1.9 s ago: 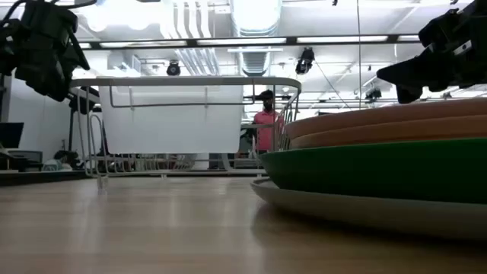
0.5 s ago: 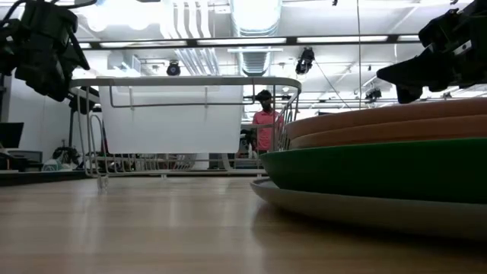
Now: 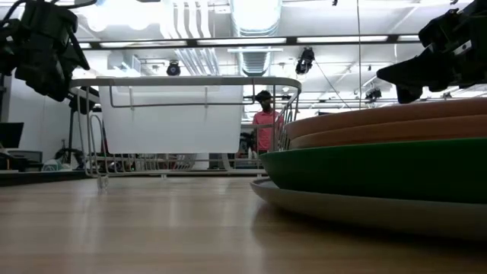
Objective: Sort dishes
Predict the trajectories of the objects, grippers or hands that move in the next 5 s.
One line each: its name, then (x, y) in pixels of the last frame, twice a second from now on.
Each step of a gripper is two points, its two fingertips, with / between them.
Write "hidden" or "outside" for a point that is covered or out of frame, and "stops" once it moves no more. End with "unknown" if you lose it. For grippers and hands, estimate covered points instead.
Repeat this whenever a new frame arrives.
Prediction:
robot's left gripper: (57, 92)/(57, 92) (57, 92)/(57, 92) (57, 92)/(57, 92) (106, 93)/(106, 93) outside outside (172, 3)/(172, 3) (161, 14)/(161, 14) (155, 26)/(155, 26) stops
robot's right gripper: (377, 75)/(377, 75) (377, 75)/(377, 75) (377, 75)/(377, 75) (376, 74)/(376, 74) (376, 71)/(376, 71) (379, 51)/(379, 51) (385, 73)/(385, 73) (392, 93)/(392, 93) (390, 109)/(386, 115) (383, 122)/(375, 128) (377, 120)/(371, 127)

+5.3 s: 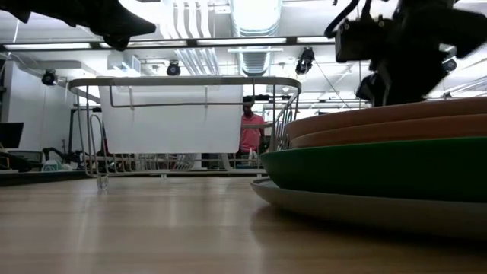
pink plate: (415, 124) (412, 116) (409, 107) (375, 76) (293, 13) (243, 41) (225, 82) (220, 95) (217, 102) (217, 107) (216, 108)
robot's left gripper: (154, 29)/(154, 29) (155, 30)/(155, 30) (155, 30)/(155, 30) (156, 25)/(156, 25) (155, 21)/(155, 21) (149, 52)/(149, 52) (138, 62)/(138, 62) (131, 60)/(131, 60) stops
robot's right gripper: (383, 138)/(375, 142) (379, 138)/(375, 141) (376, 127)/(375, 127) (362, 69)/(362, 69) outside (269, 28)/(269, 28) (246, 57)/(246, 57) (236, 69)/(236, 69) (233, 73)/(233, 73) (231, 76)/(231, 76) (230, 79)/(230, 79)

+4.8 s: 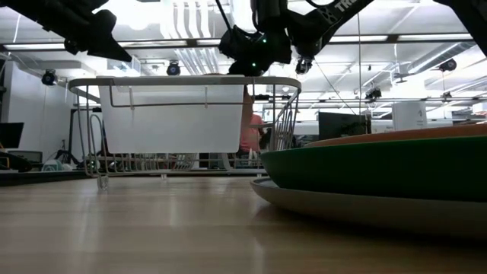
pink plate: (217, 110) (216, 106) (212, 123) (231, 128) (218, 116) (223, 123) (217, 130) (213, 139) stops
robot's left gripper: (131, 60)/(131, 60) (131, 61)/(131, 61) (131, 61)/(131, 61) (131, 61)/(131, 61) (132, 63)/(132, 63) (132, 63)/(132, 63) (132, 62)/(132, 62) (132, 62)/(132, 62) (146, 37)/(146, 37) (161, 25)/(161, 25) (171, 22)/(171, 22)
robot's right gripper: (230, 78)/(230, 78) (230, 72)/(230, 72) (225, 88)/(225, 88) (227, 91)/(230, 86) (221, 77)/(227, 69) (221, 87)/(228, 79) (216, 85)/(227, 75) (219, 79)/(231, 71) (258, 62)/(265, 60) (330, 44)/(328, 55) (381, 82)/(374, 93)

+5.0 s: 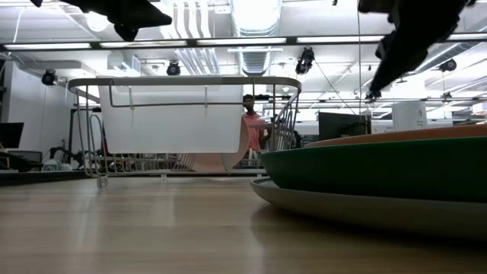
salmon pink plate: (420, 148) (420, 148) (420, 148) (420, 148) (420, 148) (429, 151) (428, 125) (375, 82) (308, 34) (268, 39) (231, 62)
robot's left gripper: (171, 22)/(171, 22) (172, 20)/(172, 20) (172, 20)/(172, 20) (172, 21)/(172, 21) (172, 21)/(172, 21) (172, 21)/(172, 21) (172, 20)/(172, 20) (172, 20)/(172, 20) (166, 18)/(166, 18) (157, 16)/(157, 16) (154, 14)/(154, 14)
robot's right gripper: (381, 82)/(374, 93) (393, 106)/(385, 114) (401, 133)/(390, 137) (412, 163)/(398, 161) (409, 160)/(404, 160) (410, 148)/(409, 148) (403, 112)/(403, 112) (343, 17)/(343, 17) (327, 4)/(327, 4) (282, 14)/(282, 14) (253, 41)/(253, 41)

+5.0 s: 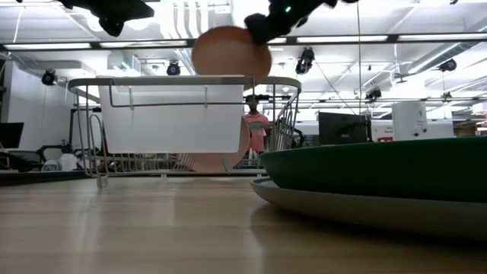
salmon pink plate: (231, 62) (222, 100) (220, 103) (223, 109) (220, 121) (218, 129) (218, 130) (217, 132) (213, 135) (210, 138) (208, 140)
robot's right gripper: (253, 41)/(253, 41) (240, 71)/(240, 71) (238, 73)/(238, 73) (241, 78)/(241, 78) (239, 85)/(239, 85) (235, 96)/(235, 96) (231, 97)/(231, 97) (226, 102)/(230, 98) (221, 96)/(228, 88) (217, 90)/(226, 81) (226, 71)/(235, 63)

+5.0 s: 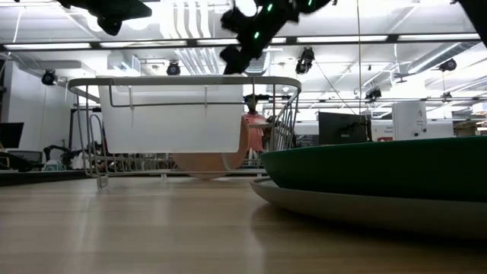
robot's left gripper: (152, 14)/(152, 14) (155, 13)/(155, 13) outside outside outside (201, 44)/(201, 44) (239, 37)/(239, 37) (296, 93)/(296, 93) (336, 157)/(336, 157) (333, 166)/(333, 166) (337, 164)/(337, 164)
robot's right gripper: (226, 71)/(235, 63) (269, 47)/(275, 51) (341, 52)/(338, 65) (416, 76)/(409, 93) (445, 73)/(439, 93) (455, 106)/(454, 121) (469, 130)/(462, 141) (471, 157)/(466, 166) (465, 165)/(461, 178) (434, 164)/(434, 169) (431, 148)/(431, 149)

